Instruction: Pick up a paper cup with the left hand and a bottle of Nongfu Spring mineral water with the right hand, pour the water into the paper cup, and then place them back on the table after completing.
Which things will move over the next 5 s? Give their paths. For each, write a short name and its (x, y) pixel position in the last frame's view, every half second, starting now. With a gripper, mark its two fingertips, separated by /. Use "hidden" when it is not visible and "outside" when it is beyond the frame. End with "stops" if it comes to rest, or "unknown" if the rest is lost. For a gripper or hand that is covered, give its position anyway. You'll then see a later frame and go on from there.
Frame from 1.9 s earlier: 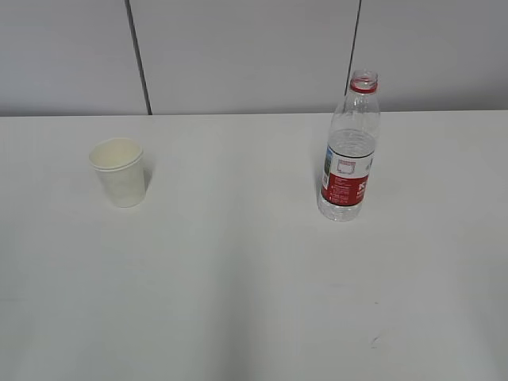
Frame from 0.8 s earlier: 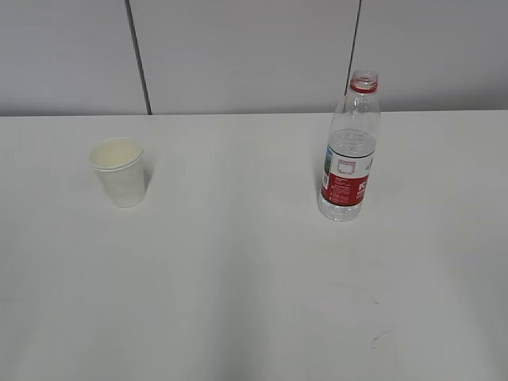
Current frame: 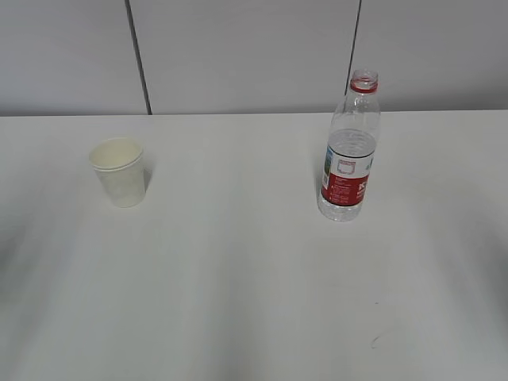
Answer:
robot's left gripper: outside outside (39, 191)/(57, 196) (63, 223)/(83, 229) (82, 190)/(122, 201) (109, 174)/(144, 184) (118, 174)/(145, 180) (125, 175)/(144, 180) stops
robot's right gripper: outside outside outside outside outside outside outside outside (412, 130)/(458, 114) (397, 151)/(439, 145) (387, 160)/(426, 156)

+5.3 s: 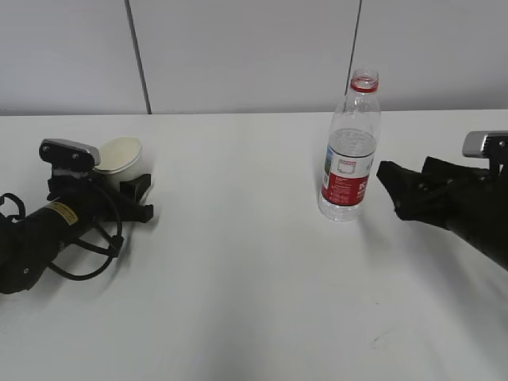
white paper cup: (121, 171) (121, 171) (122, 171) (122, 171) (122, 171) (122, 171) (122, 171) (130, 175) (163, 183) (201, 191) (217, 195)
clear water bottle with red label: (349, 151) (349, 151) (349, 151) (349, 151) (350, 149) (345, 142) (339, 137) (337, 135) (336, 136) (335, 136) (332, 137)
robot's left gripper: (128, 176)/(147, 181) (128, 176)/(147, 181) (130, 176)/(149, 182) (130, 176)/(149, 182) (130, 176)/(149, 182) (130, 176)/(149, 182) (130, 176)/(149, 182) (134, 177)/(153, 184) (170, 185)/(185, 195) (221, 196)/(236, 209) (232, 197)/(247, 210)
robot's right gripper: (384, 172)/(422, 168) (378, 186)/(416, 175) (372, 186)/(411, 173) (356, 180)/(393, 168) (342, 168)/(376, 158) (327, 158)/(359, 148) (321, 153)/(350, 144) (324, 152)/(345, 146) stops

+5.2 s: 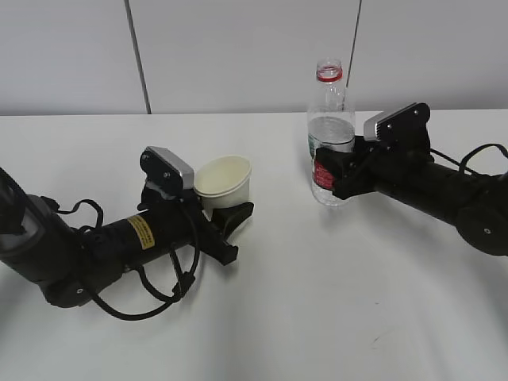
white paper cup: (225, 197) (232, 204) (244, 211) (247, 214) (250, 215) (251, 216) (252, 217) (254, 220) stops
clear water bottle with red label: (331, 137) (328, 139) (325, 139) (324, 139) (324, 129) (321, 132) (321, 134) (321, 132) (323, 130) (324, 126) (324, 125)
robot's left gripper: (232, 197)/(247, 209) (239, 204)/(254, 217) (253, 212)/(267, 227) (255, 213)/(269, 228) (259, 216)/(273, 231) (259, 216)/(274, 232) (260, 217)/(274, 233) (263, 221)/(277, 237) stops
robot's right gripper: (322, 155)/(341, 144) (322, 155)/(341, 141) (321, 155)/(339, 137) (323, 154)/(338, 133) (326, 145)/(340, 121) (327, 146)/(339, 120) (328, 145)/(337, 118) (329, 140)/(336, 112) (331, 139)/(335, 112) (332, 131)/(337, 104) (333, 131)/(337, 104)

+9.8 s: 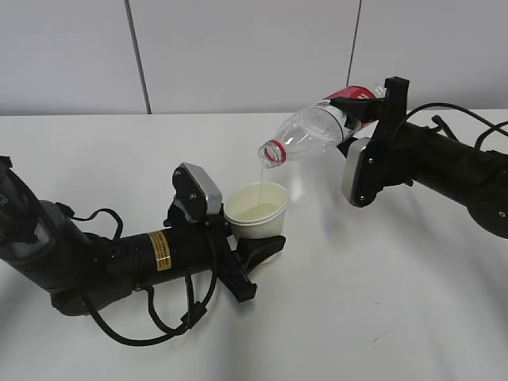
white paper cup: (256, 225) (256, 224) (254, 221) (251, 217) (246, 213) (231, 205) (205, 194) (159, 177) (124, 166) (113, 164) (113, 164)
clear water bottle with red label: (324, 123) (325, 125) (330, 124) (336, 123) (351, 112) (359, 108) (363, 109) stops
robot's left gripper: (265, 225)/(278, 242) (265, 225)/(278, 242) (262, 221)/(276, 237) (259, 218)/(273, 233) (256, 214)/(271, 229) (244, 209)/(260, 221) (213, 194)/(230, 203) (164, 179)/(181, 184) (126, 170)/(144, 175) (121, 169)/(140, 173) (116, 172)/(145, 180)
robot's right gripper: (333, 129)/(338, 102) (333, 130)/(339, 103) (335, 130)/(347, 103) (337, 138)/(354, 113) (342, 130)/(364, 113) (346, 123)/(368, 116) (350, 125)/(373, 121) stops

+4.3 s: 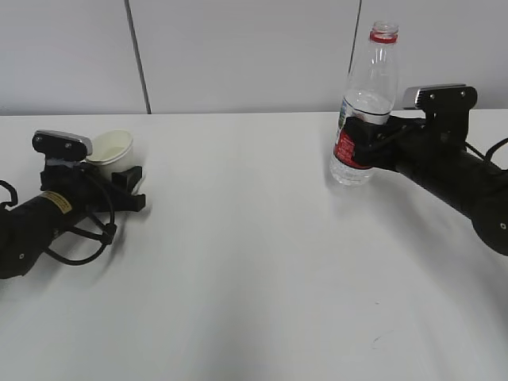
clear water bottle with red label: (365, 109) (365, 109) (365, 109) (364, 113) (360, 133) (358, 137) (357, 139) stops
robot's left gripper: (120, 169)/(139, 174) (120, 169)/(141, 174) (110, 177)/(141, 184) (90, 189)/(123, 196) (83, 185)/(118, 192) (84, 185)/(118, 192) (84, 185)/(118, 192) (85, 185)/(119, 192) (76, 156)/(110, 164) (47, 171)/(83, 178) (25, 227)/(60, 233)
robot's right gripper: (352, 125)/(375, 121) (352, 125)/(375, 121) (352, 125)/(375, 121) (352, 126)/(374, 122) (348, 147)/(370, 144) (348, 150)/(369, 147) (339, 157)/(372, 150) (355, 175)/(393, 167) (377, 168)/(418, 158) (404, 170)/(447, 160) (425, 198)/(470, 195)

